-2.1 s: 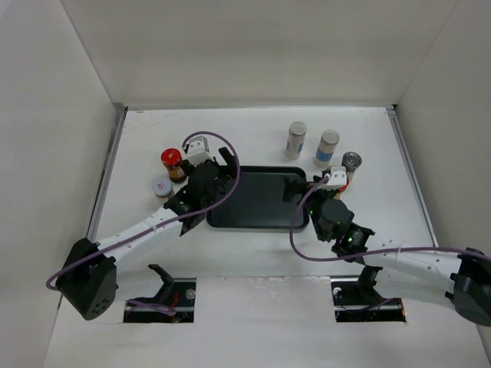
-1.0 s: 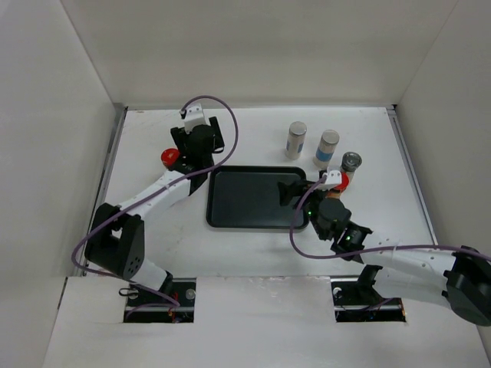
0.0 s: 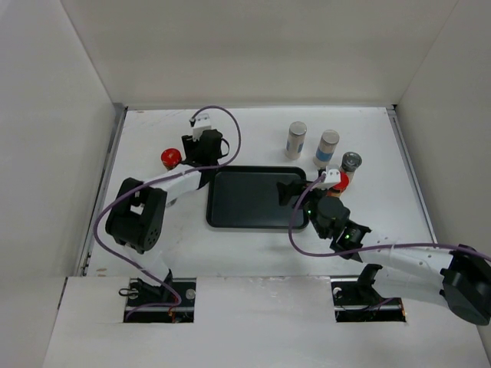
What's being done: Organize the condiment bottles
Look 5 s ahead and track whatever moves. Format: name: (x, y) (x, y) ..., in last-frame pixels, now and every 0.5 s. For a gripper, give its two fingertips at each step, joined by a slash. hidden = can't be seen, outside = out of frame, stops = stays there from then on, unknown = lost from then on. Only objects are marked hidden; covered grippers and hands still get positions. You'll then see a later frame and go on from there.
white shaker with silver lid: (295, 140) (295, 140) (295, 140) (295, 140) (295, 140) (295, 140) (295, 140) (290, 144) (260, 167) (248, 170) (249, 170)
robot's left gripper: (194, 150)/(209, 148) (210, 154)/(227, 152) (217, 166)/(233, 166) (213, 165)/(239, 163) (207, 163)/(226, 161) (209, 181)/(221, 181) (201, 178)/(213, 176) (195, 181)/(215, 178) stops
robot's right gripper: (278, 182)/(300, 180) (279, 181)/(301, 180) (281, 180)/(303, 180) (284, 179)/(306, 179) (284, 167)/(301, 168) (287, 129)/(313, 134) (289, 131)/(309, 133) (285, 138)/(303, 137) (250, 162)/(267, 158) (242, 166)/(258, 161) (238, 161)/(262, 154)

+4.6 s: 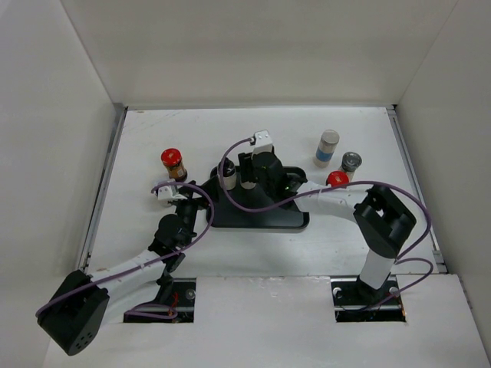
white shaker with blue band: (326, 148) (326, 148) (326, 148) (325, 147) (288, 166) (271, 174) (271, 171) stops
robot's left gripper: (194, 180)/(214, 176) (194, 180)/(214, 176) (194, 179)/(214, 175) (193, 179)/(213, 175) (193, 179)/(215, 174) (190, 166)/(211, 155) (178, 170)/(197, 153) (178, 169)/(198, 152) (178, 167)/(197, 151) (176, 180)/(200, 166) (181, 183)/(206, 171)
robot's right gripper: (242, 165)/(258, 160) (246, 149)/(271, 144) (321, 127)/(347, 133) (320, 132)/(337, 136) (284, 142)/(302, 142) (261, 164)/(278, 161) (264, 157)/(281, 155) (265, 152)/(290, 150) (328, 145)/(353, 154) (344, 157)/(368, 167) (345, 156)/(362, 163)

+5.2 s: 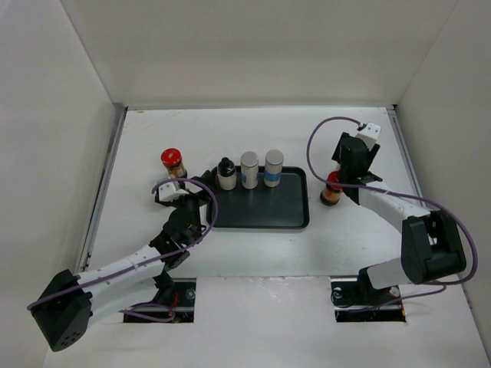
grinder with dark clear cap: hidden (315, 154) (296, 164) (293, 171) stops
red-lidded sauce jar: (173, 165) (173, 165) (173, 165) (173, 165) (173, 165) hidden hidden hidden (189, 158) (214, 174) (248, 192)
robot's left gripper: (182, 182)/(207, 170) (183, 184)/(209, 172) (183, 180)/(208, 168) (178, 177)/(203, 165) (163, 173)/(183, 163) (157, 162)/(181, 151) (162, 163)/(183, 154) (164, 161)/(181, 154) (164, 141)/(184, 133) (218, 172)/(239, 174) (247, 185)/(267, 190)
robot's right gripper: (344, 148)/(362, 155) (305, 140)/(325, 143) (291, 157)/(309, 159) (284, 160)/(306, 162) (298, 160)/(317, 164) (282, 179)/(305, 180) (280, 178)/(303, 179) (281, 178)/(304, 179) (284, 179)/(307, 180) (291, 175)/(314, 178) (299, 173)/(322, 178)

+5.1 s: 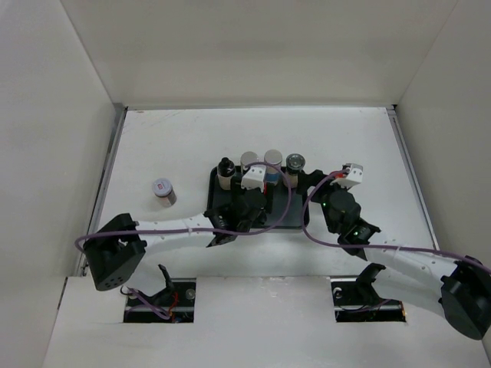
small white-lidded jar: (164, 192) (164, 192) hidden hidden hidden hidden hidden hidden (226, 205) stops
robot's left gripper: (248, 188)/(267, 192) (241, 186)/(269, 189) (165, 177)/(192, 166) (152, 192)/(171, 181) (157, 189)/(173, 181) (202, 189)/(220, 188) (218, 197)/(235, 199) (210, 189)/(238, 188) (183, 184)/(208, 176) (180, 187)/(204, 178) (181, 187)/(204, 178)
robot's right gripper: (300, 172)/(322, 178) (300, 172)/(323, 178) (295, 175)/(318, 180) (293, 177)/(315, 181) (290, 179)/(313, 182) (287, 180)/(311, 182) (296, 180)/(301, 180) (291, 171)/(316, 172) (318, 163)/(345, 171) (327, 173)/(353, 181) (326, 176)/(346, 182)

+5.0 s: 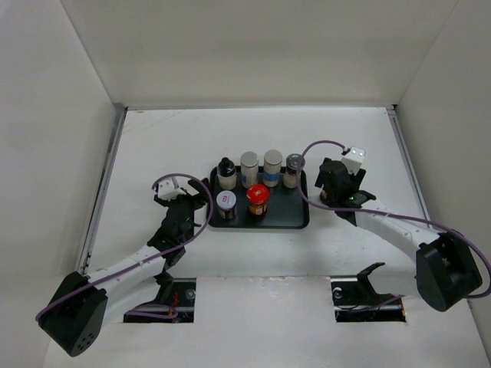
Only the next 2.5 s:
red-lidded sauce jar: (334, 189) (322, 191) (300, 195) (289, 199) stops
robot's left gripper: (181, 187)/(205, 178) (173, 188)/(197, 176) (166, 191)/(189, 177) (170, 184)/(195, 171) stops
robot's right gripper: (325, 176)/(346, 182) (319, 174)/(340, 178) (282, 190)/(303, 188) (279, 180)/(305, 179) (335, 165)/(356, 177) (339, 167)/(357, 181)

